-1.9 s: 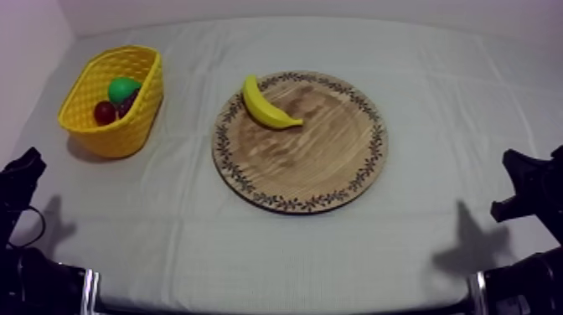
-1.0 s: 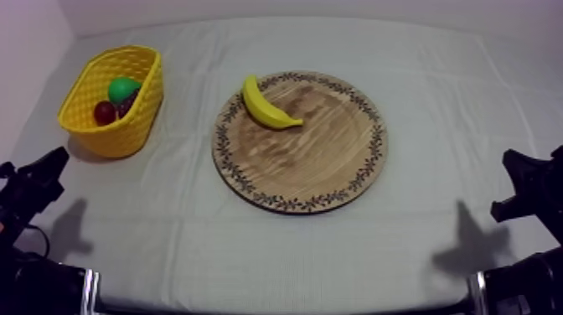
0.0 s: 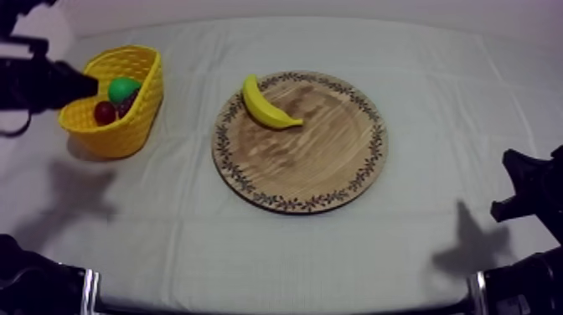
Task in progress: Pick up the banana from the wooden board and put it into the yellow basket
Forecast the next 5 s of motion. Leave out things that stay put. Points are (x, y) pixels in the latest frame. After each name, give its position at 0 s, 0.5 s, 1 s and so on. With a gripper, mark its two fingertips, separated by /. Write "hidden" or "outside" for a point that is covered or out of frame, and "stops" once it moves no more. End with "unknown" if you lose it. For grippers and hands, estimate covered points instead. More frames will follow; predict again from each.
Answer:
robot's left gripper: (94, 94)/(94, 94) (163, 52)/(163, 52) (241, 43)/(241, 43) (244, 35)/(244, 35) (242, 40)/(245, 38) (221, 56)/(264, 28) (216, 76)/(277, 40) (226, 105)/(280, 79) (233, 111)/(282, 89) (237, 111)/(282, 93) (247, 111)/(265, 104)

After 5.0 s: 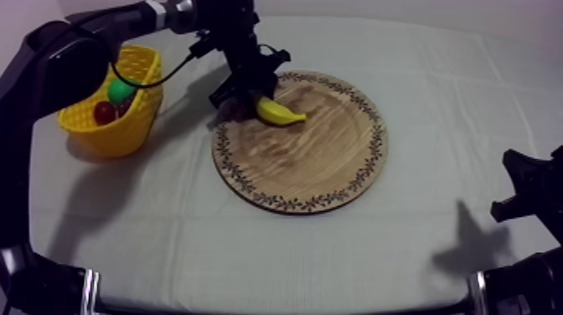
yellow banana: (270, 105) (269, 89) (269, 62) (248, 51) (192, 51) (116, 60) (77, 70) (80, 83) (102, 96) (113, 102) (115, 101)
robot's left gripper: (247, 111)/(265, 104) (246, 94)/(265, 87) (246, 62)/(268, 53) (227, 54)/(250, 45) (175, 53)/(198, 47) (99, 62)/(120, 57) (62, 70)/(81, 65) (69, 81)/(88, 77) (95, 94)/(113, 92) (87, 98)/(132, 90) (79, 86)/(125, 76)

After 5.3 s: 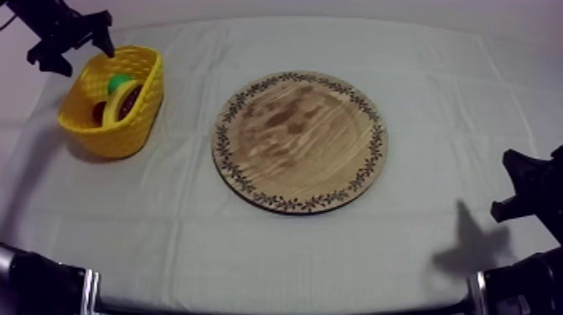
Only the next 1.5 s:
robot's left gripper: (68, 71)/(113, 58) (50, 73)/(78, 64) (43, 111)/(47, 109) (49, 162)/(49, 162)

